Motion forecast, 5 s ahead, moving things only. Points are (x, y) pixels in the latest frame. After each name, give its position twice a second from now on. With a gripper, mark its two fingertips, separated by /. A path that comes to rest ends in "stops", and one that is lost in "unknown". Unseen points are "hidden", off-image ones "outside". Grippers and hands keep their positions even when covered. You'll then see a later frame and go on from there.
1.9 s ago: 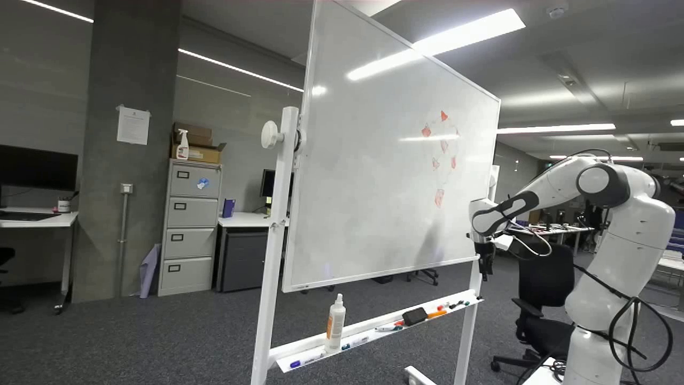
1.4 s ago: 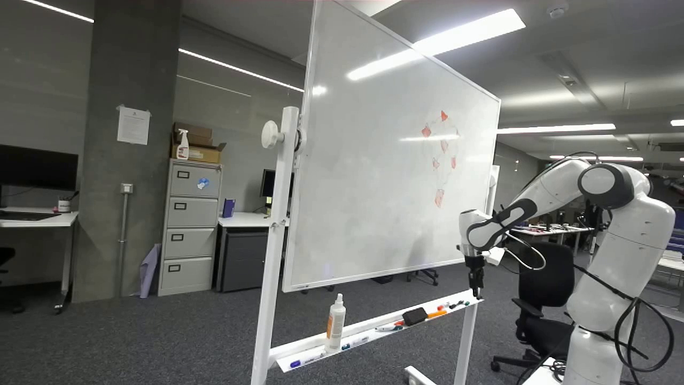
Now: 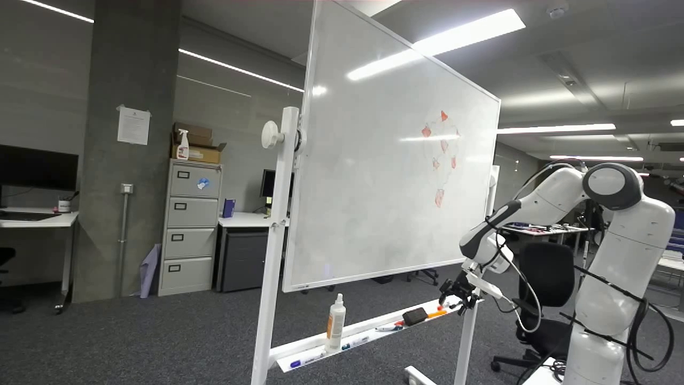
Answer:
gripper: (458, 314)/(441, 305) (460, 322)/(441, 311) (459, 325)/(440, 315) (452, 322)/(433, 308) (437, 316)/(421, 299) (433, 317)/(419, 300) (433, 327)/(418, 311) (429, 327)/(415, 310) (427, 324)/(412, 307) stops

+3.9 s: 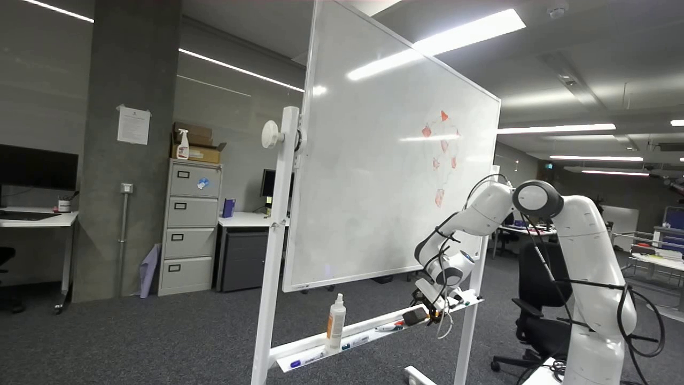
black whiteboard eraser: (415, 317) (415, 317) (415, 317) (415, 317) (416, 317) (427, 323) (441, 332) (450, 338) (452, 337) (452, 334) (453, 330)
gripper: (427, 325)/(413, 308) (424, 323)/(411, 306) (423, 326)/(410, 311) (419, 324)/(411, 314) (419, 323)/(411, 313) (427, 328)/(418, 318) (447, 339)/(435, 330) (458, 345)/(445, 339) (456, 342)/(443, 337) (455, 342)/(443, 337) (457, 329)/(445, 326)

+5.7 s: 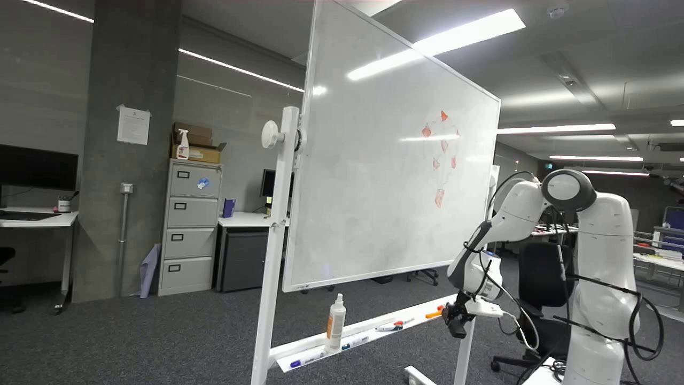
black whiteboard eraser: (455, 326) (457, 329) (457, 329) (459, 327) (463, 323) (473, 317) (486, 314) (495, 310) (497, 305) (498, 301) (495, 288)
gripper: (459, 326)/(448, 325) (461, 329)/(452, 331) (461, 329)/(452, 332) (463, 327)/(454, 329) (467, 324)/(457, 326) (479, 317)/(468, 318) (492, 318)/(482, 318) (500, 314)/(490, 314) (503, 304)/(493, 303) stops

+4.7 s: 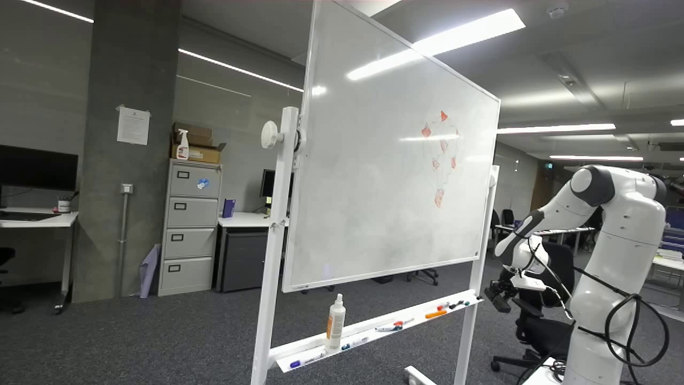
black whiteboard eraser: (498, 299) (492, 278) (485, 257) (480, 234) (476, 211) (474, 203) (474, 203) (474, 203) (474, 203) (470, 202) (468, 203)
gripper: (503, 303)/(493, 302) (497, 290)/(487, 290) (487, 263)/(478, 264) (483, 236)/(474, 237) (480, 211)/(472, 212) (476, 205)/(469, 205) (476, 205)/(469, 205) (476, 205)/(469, 205) (476, 205)/(469, 205) (473, 204)/(466, 204) (470, 205)/(464, 206)

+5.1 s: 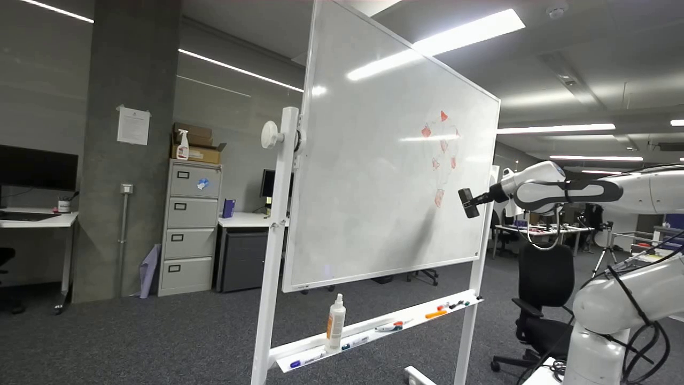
black whiteboard eraser: (468, 203) (461, 200) (456, 200) (451, 200) (445, 199) (443, 197) (444, 197) (448, 196) (446, 197) (440, 199) (434, 203)
gripper: (470, 204)/(464, 206) (463, 201)/(457, 203) (454, 204)/(448, 205) (451, 203)/(445, 204) (447, 200)/(441, 201) (444, 198)/(438, 199) (446, 199)/(440, 200) (450, 196)/(444, 197) (447, 197)/(441, 198) (442, 198)/(436, 200) (435, 205)/(429, 208)

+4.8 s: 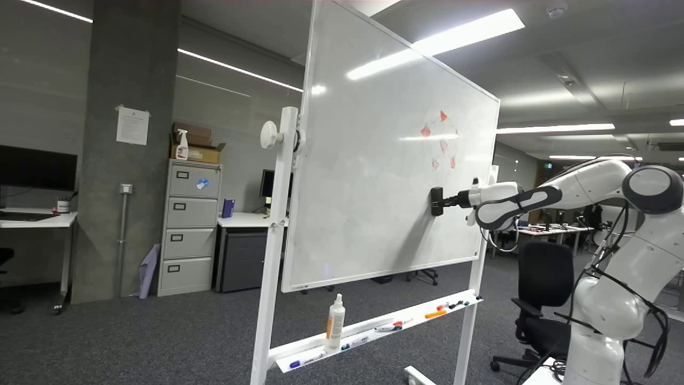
black whiteboard eraser: (436, 201) (432, 205) (435, 197) (441, 184) (450, 168) (459, 155) (458, 154) (454, 153) stops
gripper: (438, 201)/(432, 204) (432, 207)/(427, 210) (434, 202)/(428, 205) (441, 186)/(435, 188) (455, 167)/(448, 168) (463, 155)/(455, 155) (461, 155)/(454, 155) (456, 153)/(449, 154) (448, 154)/(441, 154) stops

